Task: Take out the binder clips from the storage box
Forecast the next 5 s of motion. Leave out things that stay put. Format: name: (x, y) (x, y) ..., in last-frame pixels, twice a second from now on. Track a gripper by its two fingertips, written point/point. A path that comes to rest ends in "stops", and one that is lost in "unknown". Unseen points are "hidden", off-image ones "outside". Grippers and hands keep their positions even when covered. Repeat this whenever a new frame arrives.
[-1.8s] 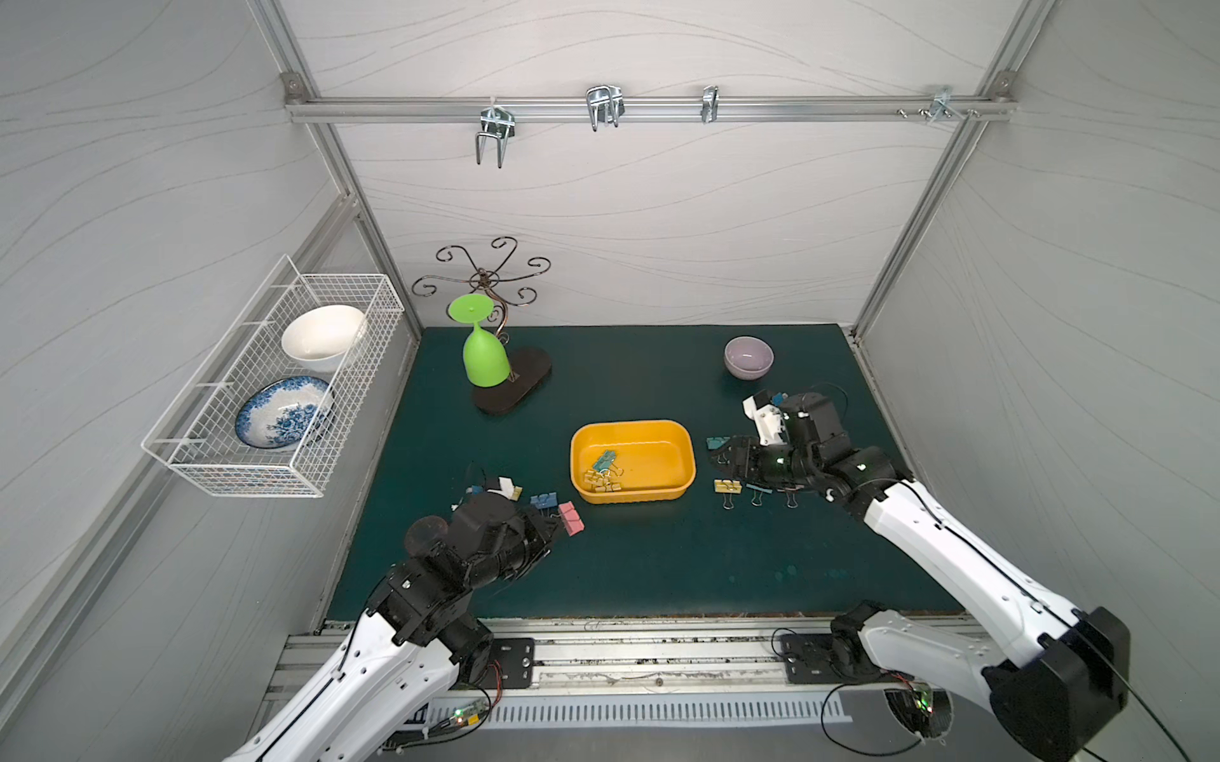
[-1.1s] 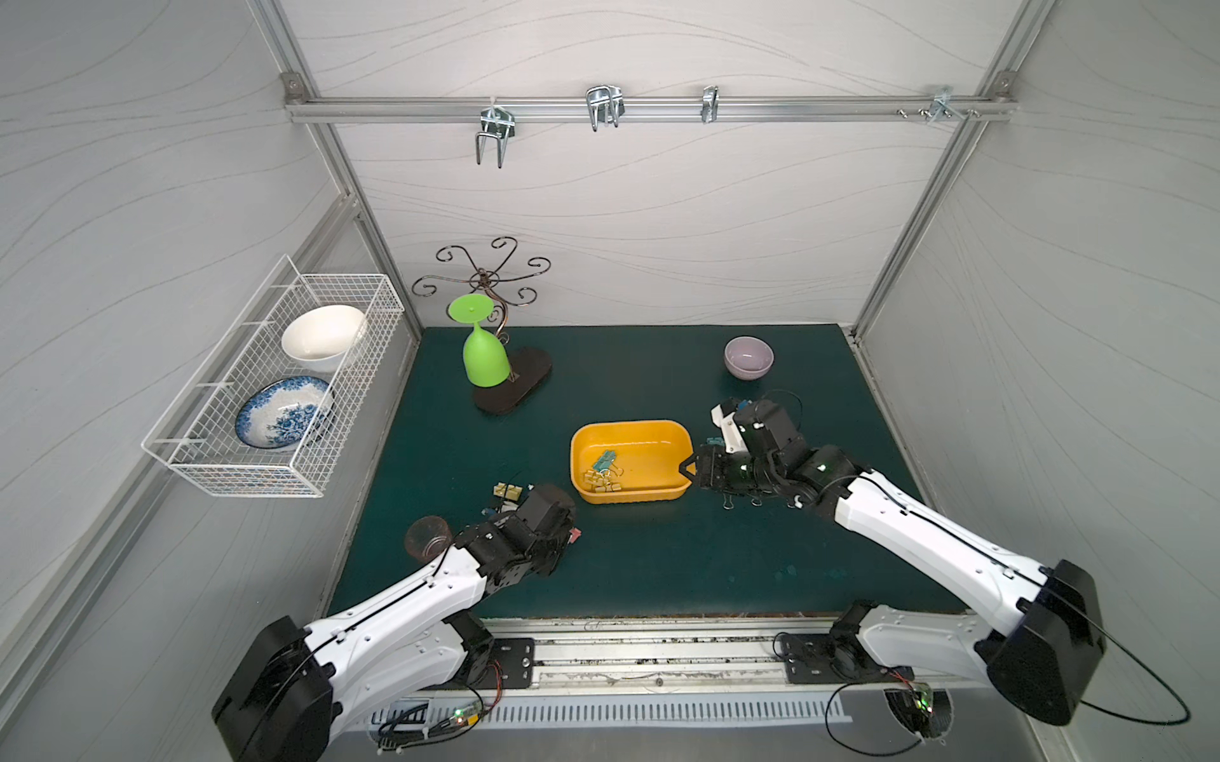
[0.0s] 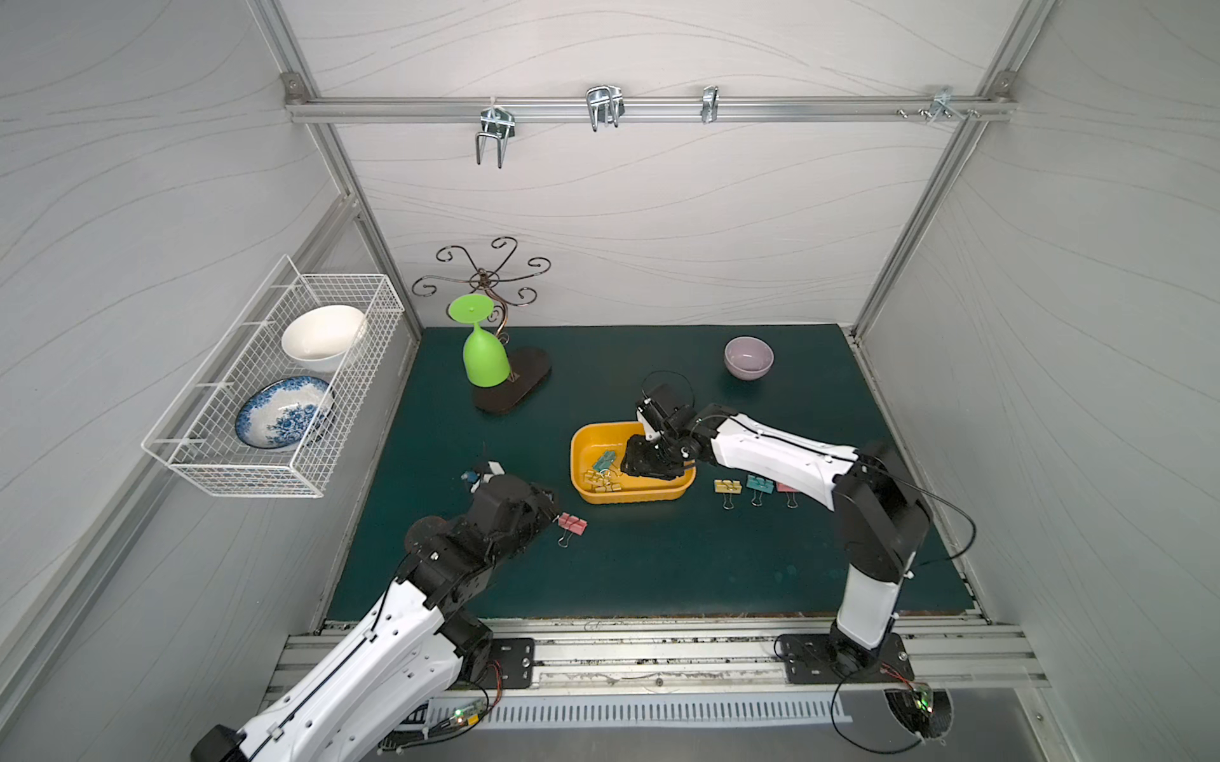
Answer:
teal binder clip: (604, 463) (604, 463) (619, 455) (654, 435) (658, 499) (630, 538) (607, 538) stops
left gripper: (560, 518)/(555, 501) (566, 508)/(560, 484) (568, 507)/(561, 478) (571, 508)/(569, 473) (563, 510)/(561, 471) (553, 524)/(551, 484) (549, 532)/(549, 492) (551, 535)/(551, 493) (557, 534)/(557, 493) (564, 527)/(564, 486) (566, 523)/(566, 483)
right gripper: (625, 474)/(623, 459) (617, 464)/(611, 453) (628, 457)/(621, 445) (659, 443)/(655, 428) (659, 506)/(658, 492) (635, 543)/(627, 530) (612, 546)/(604, 531) (611, 549)/(599, 528) (625, 518)/(617, 495) (640, 482)/(635, 463) (615, 477)/(611, 461)

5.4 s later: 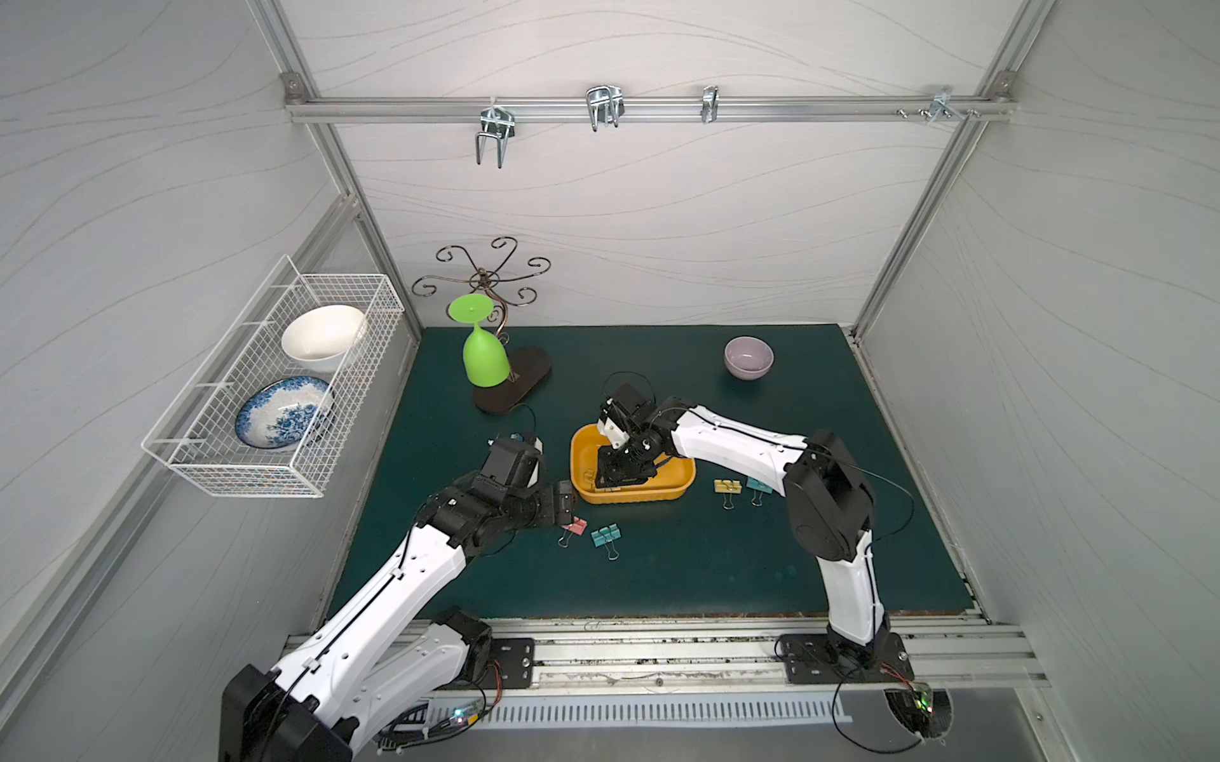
yellow binder clip: hidden hidden (621, 474) (638, 457) hidden hidden hidden (639, 533) stops
right gripper: (602, 486)/(597, 472) (615, 481)/(608, 469) (627, 476)/(620, 465) (649, 465)/(641, 451) (643, 500)/(637, 485) (633, 542)/(629, 528) (633, 545)/(631, 530) (639, 545)/(637, 528) (665, 539)/(661, 522) (652, 473)/(641, 455) (639, 472)/(628, 456)

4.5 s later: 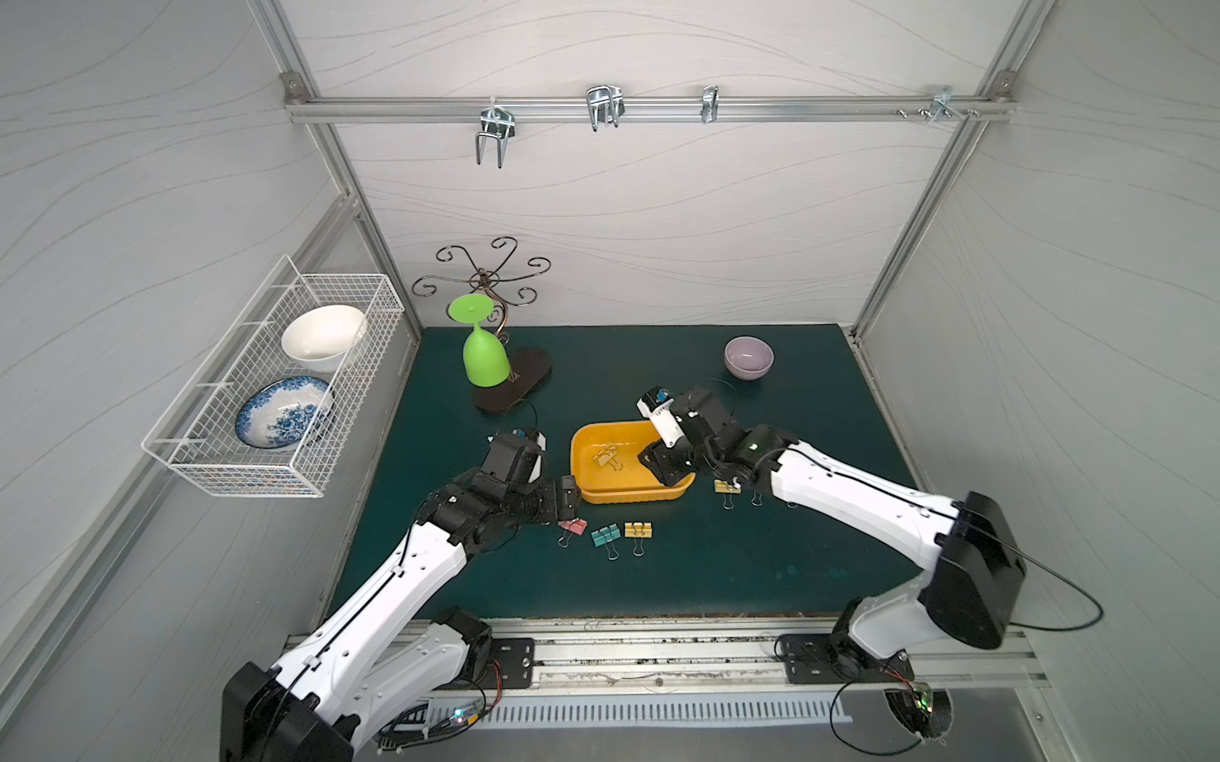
yellow binder clip: (608, 457) hidden hidden hidden hidden hidden hidden (648, 450) hidden (686, 514) (690, 522)
left gripper: (570, 516)/(570, 478) (571, 510)/(569, 471) (571, 504)/(569, 465) (571, 500)/(567, 460) (567, 502)/(563, 462) (566, 503)/(563, 464) (570, 503)/(567, 465) (581, 503)/(578, 466) (590, 498)/(589, 463) (589, 490)/(589, 453) (593, 488)/(593, 451)
right gripper: (652, 472)/(640, 455) (639, 472)/(628, 456) (626, 472)/(616, 457) (616, 471)/(607, 457) (616, 470)/(608, 456) (618, 468)/(611, 456) (640, 464)/(633, 451) (670, 490)/(665, 477) (685, 527)/(686, 515) stops

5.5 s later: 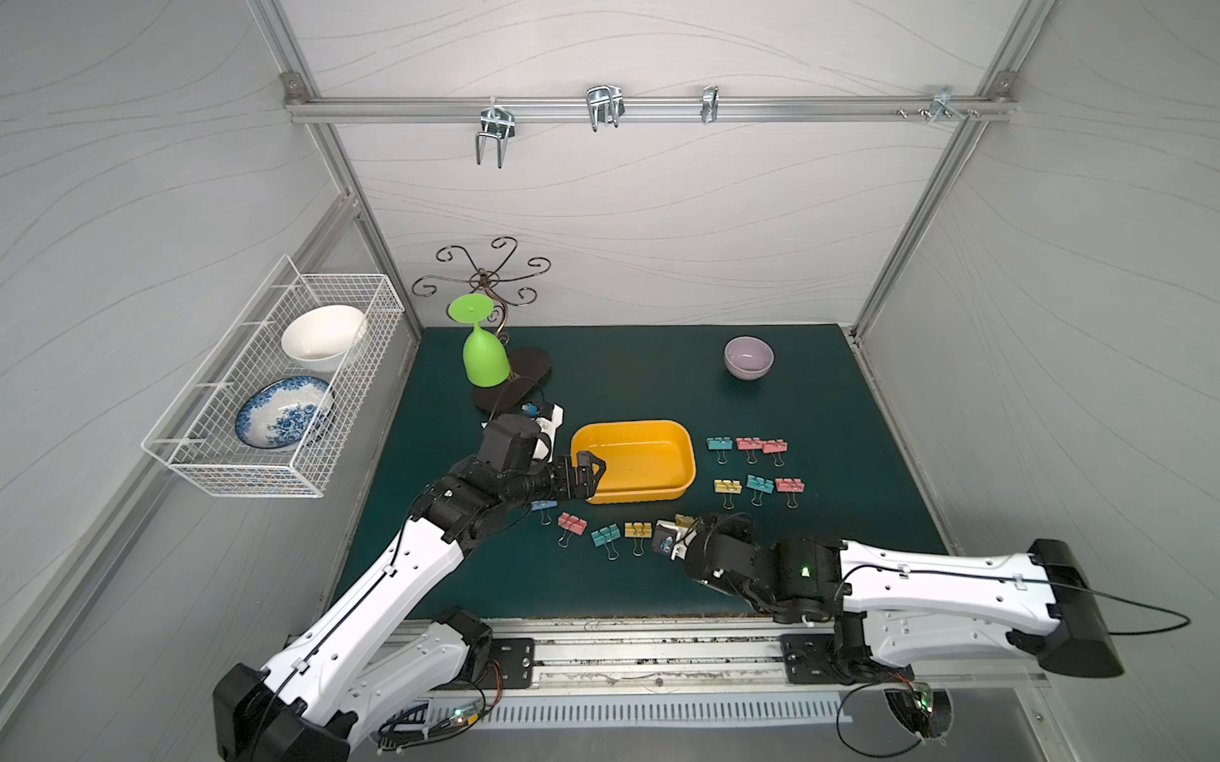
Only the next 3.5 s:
left gripper: (593, 491)/(593, 453) (581, 494)/(581, 456) (568, 498)/(567, 457) (537, 474)/(536, 434) (516, 457)/(516, 428) (513, 463)/(513, 438) stops
right gripper: (681, 531)/(688, 520) (678, 546)/(681, 534) (672, 550)/(675, 536) (718, 502)/(719, 483) (792, 459)/(792, 434) (782, 464)/(782, 441) (759, 473)/(761, 451) (762, 467)/(763, 444)

